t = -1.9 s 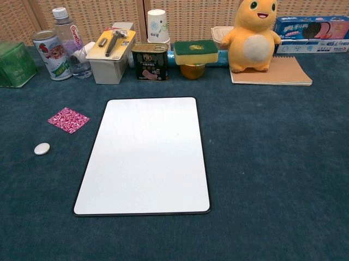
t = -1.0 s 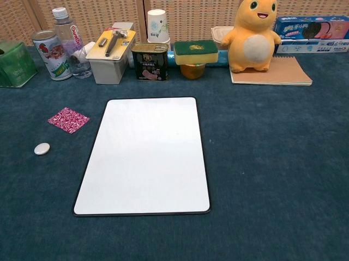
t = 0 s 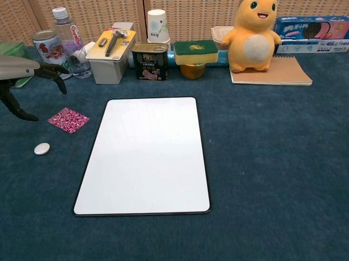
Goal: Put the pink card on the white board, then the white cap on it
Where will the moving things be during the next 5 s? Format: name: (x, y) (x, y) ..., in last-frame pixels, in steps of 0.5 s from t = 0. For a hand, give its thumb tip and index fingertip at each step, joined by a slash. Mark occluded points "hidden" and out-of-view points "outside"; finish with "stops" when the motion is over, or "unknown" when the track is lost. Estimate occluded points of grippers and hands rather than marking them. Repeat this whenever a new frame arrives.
pink patterned card: (69, 120) (69, 120) (69, 120) (69, 120) (69, 120) (69, 120) (69, 120) (69, 120) (68, 115) (85, 105) (138, 127)
five-fingered robot hand: (37, 119)/(65, 92) (47, 122)/(70, 100) (52, 122)/(75, 102) (56, 126)/(77, 105) (58, 128)/(78, 107) (59, 129)/(80, 109) (60, 130)/(80, 110) (59, 128)/(77, 110) (58, 123)/(75, 105) (75, 114)/(93, 97) (126, 134)/(147, 117)

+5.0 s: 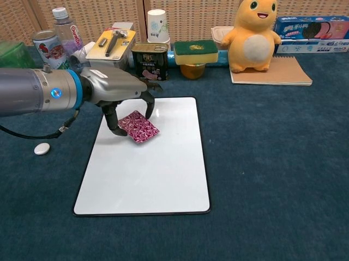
pink patterned card: (138, 127) (148, 133) (152, 135) stops
round white cap: (42, 148) (42, 148) (42, 148) (42, 148) (42, 148) (42, 148) (41, 146) (64, 128) (113, 122) (147, 128) (154, 129)
five-fingered robot hand: (126, 134)/(147, 117) (120, 134)/(154, 98) (78, 145)/(111, 111) (40, 155)/(66, 129) (35, 159)/(54, 137) (38, 159)/(51, 142) (39, 156)/(48, 142) (63, 137)/(71, 124) (112, 131)/(120, 119) (146, 136)/(154, 125) (152, 134)/(166, 117)

